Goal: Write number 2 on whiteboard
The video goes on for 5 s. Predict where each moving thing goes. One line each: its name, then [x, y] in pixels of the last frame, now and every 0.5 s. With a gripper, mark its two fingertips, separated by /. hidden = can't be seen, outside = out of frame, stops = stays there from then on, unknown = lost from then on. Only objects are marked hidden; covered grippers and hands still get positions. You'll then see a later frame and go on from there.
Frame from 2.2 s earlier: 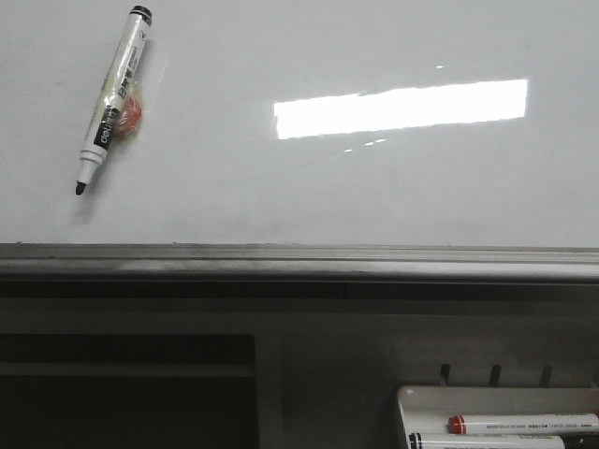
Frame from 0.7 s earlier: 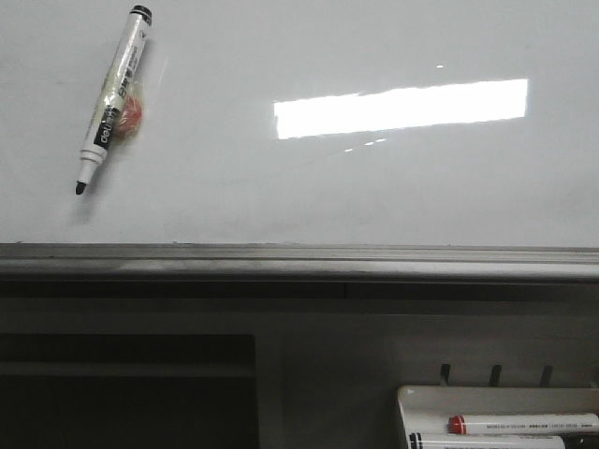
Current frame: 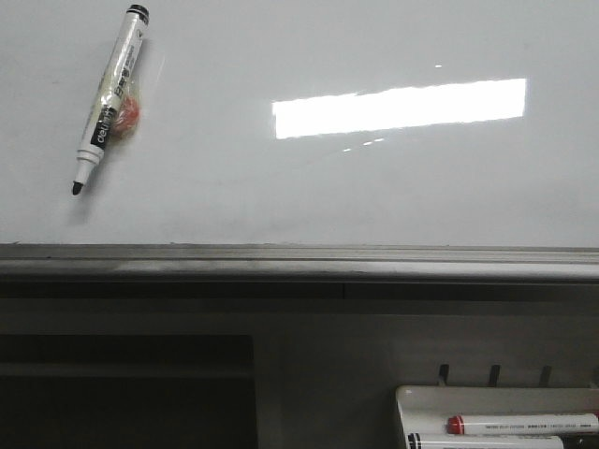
white marker with black tip and taped red magnet: [114, 99] [114, 99] [114, 99] [116, 100] [120, 102] [148, 86] [224, 65] [306, 92] [301, 92] [297, 76] [313, 34]
left gripper: outside outside outside [61, 76]/[24, 101] [106, 126]/[83, 109] [152, 145]/[133, 108] [201, 142]/[176, 106] [246, 182]/[227, 126] [243, 179]/[224, 121] [194, 137]/[173, 88] [71, 23]/[42, 0]
right gripper: outside outside outside outside outside outside outside outside [333, 81]/[327, 56] [335, 64]/[330, 40] [340, 25]/[336, 6]

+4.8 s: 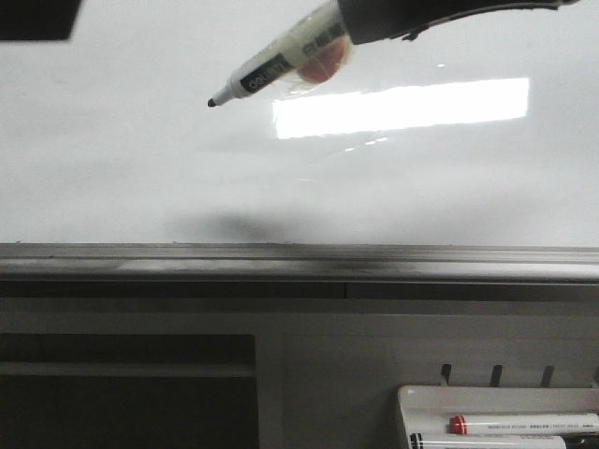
white marker with black tip and taped red magnet: [318, 33] [306, 37] [310, 13] [301, 124] [342, 144] [400, 147] [312, 30] [208, 0] [218, 23] [212, 71] [195, 60]
left gripper: [71, 23]/[42, 0] outside outside outside outside outside outside [178, 107]/[153, 33] [178, 104]/[153, 28] [165, 154]/[142, 80] [161, 142]/[134, 83]
right gripper: [348, 22]/[344, 2] [327, 28]/[324, 11] [327, 7]/[325, 0] [321, 121]/[319, 106] [365, 141]/[363, 123] [430, 141]/[428, 123] outside outside [256, 9]/[251, 0] [245, 55]/[240, 29] [224, 44]/[219, 18]

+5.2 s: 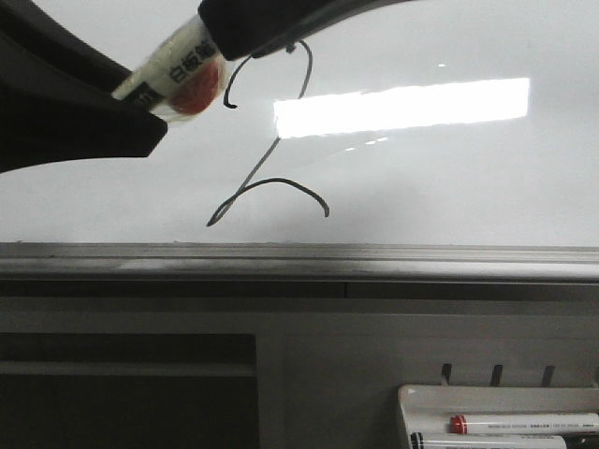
white marker with black tip and taped red magnet: [188, 56] [144, 85] [111, 108] [118, 107] [115, 107] stops
left gripper: [159, 138]/[131, 84] [145, 147]/[126, 85] [136, 155]/[127, 84] [150, 146]/[133, 91] [153, 102]/[83, 134] outside outside outside outside outside outside

